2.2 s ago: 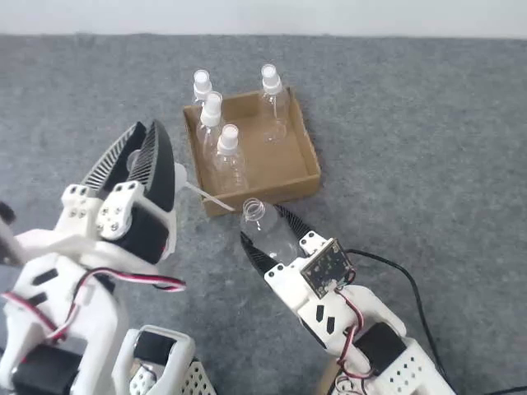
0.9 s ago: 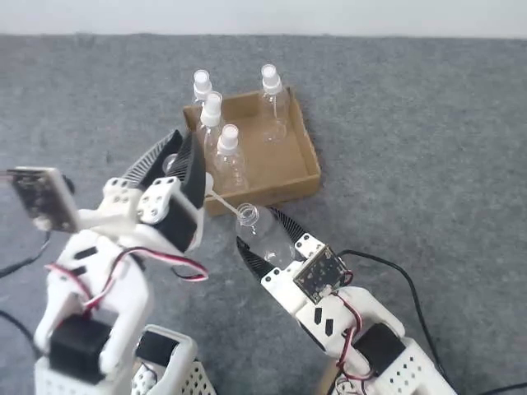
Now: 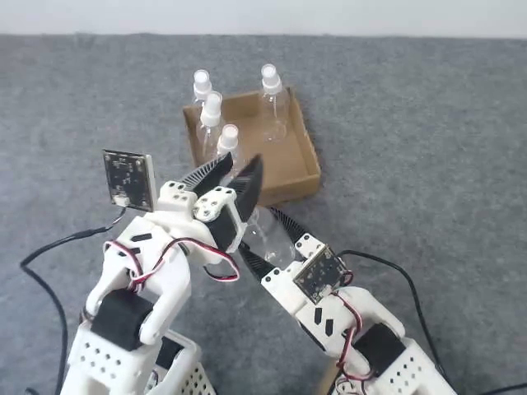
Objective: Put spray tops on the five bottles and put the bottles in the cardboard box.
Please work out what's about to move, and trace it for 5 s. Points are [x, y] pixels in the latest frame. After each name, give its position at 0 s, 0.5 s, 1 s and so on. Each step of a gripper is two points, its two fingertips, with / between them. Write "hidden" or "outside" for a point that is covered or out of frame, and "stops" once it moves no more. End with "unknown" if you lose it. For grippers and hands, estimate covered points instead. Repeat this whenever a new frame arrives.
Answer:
clear plastic bottle: [267, 238] [267, 238] [267, 238] [267, 238] [267, 238] [268, 237] [272, 235] [263, 220] [256, 212] [268, 206] [279, 208]
white spray top with tube: [240, 203] [241, 206] [241, 206] [244, 209] [246, 211] [247, 210] [254, 205] [278, 224] [287, 240] [296, 234] [305, 232]
left gripper: [231, 152]/[260, 154] [203, 150]/[246, 150] [142, 132]/[186, 123] [167, 142]/[210, 138] [192, 151]/[233, 153] [190, 154]/[231, 155] [203, 165]/[243, 166] [232, 175]/[270, 186] [249, 186]/[286, 202] [231, 180]/[268, 192] [165, 182]/[203, 180]
right gripper: [236, 236]/[269, 207] [236, 236]/[269, 207] [236, 236]/[269, 207] [237, 237]/[269, 207] [237, 238]/[269, 208] [238, 237]/[270, 207] [243, 230]/[277, 202] [244, 230]/[278, 202] [245, 233]/[280, 202] [255, 225]/[291, 197] [267, 223]/[301, 198]

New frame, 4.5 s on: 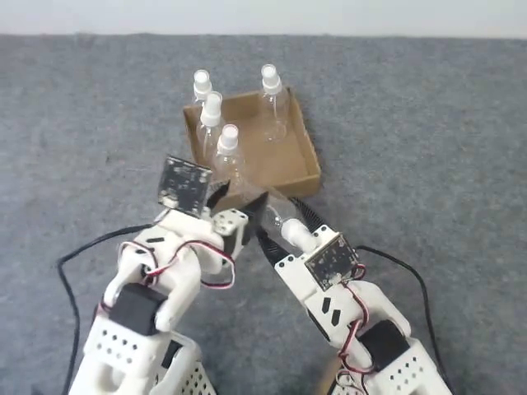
clear plastic bottle: [268, 206] [279, 208] [289, 209] [290, 209] [293, 207] [298, 205] [301, 207] [300, 207] [300, 211] [310, 211] [317, 193]
white spray top with tube: [296, 234] [305, 232] [312, 231] [313, 231] [316, 229] [319, 226] [321, 228] [320, 228] [320, 230] [328, 229] [346, 225]
left gripper: [231, 180]/[268, 192] [165, 182]/[203, 180] [112, 186]/[151, 174] [114, 200]/[145, 190] [113, 205]/[122, 202] [125, 203]/[131, 202] [155, 219]/[161, 218] [162, 231]/[169, 230] [166, 258]/[174, 258] stops
right gripper: [255, 225]/[291, 197] [267, 223]/[301, 198] [277, 221]/[309, 199] [277, 220]/[309, 199] [280, 218]/[313, 197] [285, 216]/[319, 196] [287, 217]/[320, 198] [287, 218]/[319, 199] [287, 222]/[320, 202] [295, 220]/[329, 202] [306, 209]/[344, 188]

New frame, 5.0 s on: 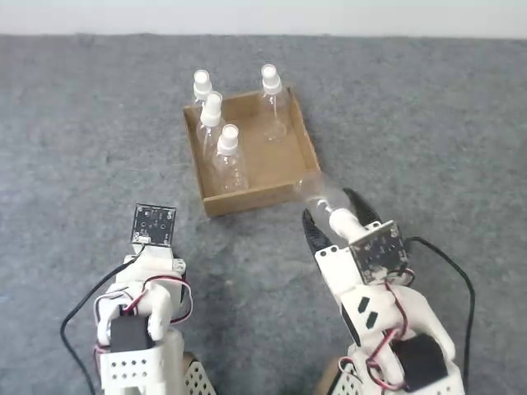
clear plastic bottle: [317, 193] [317, 180] [309, 163] [298, 147] [288, 139] hidden hidden hidden hidden hidden [292, 146]
white spray top with tube: [346, 225] [338, 197] [323, 170] [306, 144] [295, 128] hidden hidden hidden hidden hidden [296, 112]
right gripper: [306, 209]/[344, 188] [299, 188]/[339, 167] [289, 170]/[328, 150] [279, 151]/[315, 135] [272, 138]/[306, 125] [274, 141]/[307, 129] [275, 145]/[308, 133] [276, 148]/[309, 136] [277, 150]/[310, 138] [277, 155]/[315, 141] [289, 160]/[329, 146]

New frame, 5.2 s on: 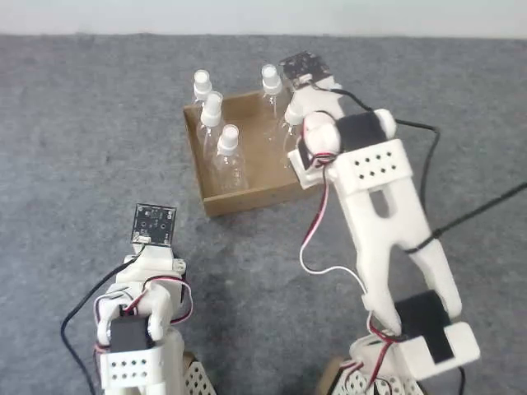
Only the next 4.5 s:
right gripper: [296, 160]/[337, 147] [323, 190]/[362, 178] [344, 214]/[383, 204] [345, 216]/[384, 206] [345, 217]/[381, 209] [344, 219]/[371, 214] [343, 224]/[365, 221] [343, 265]/[364, 262] [344, 269]/[362, 266] [344, 272]/[360, 269]

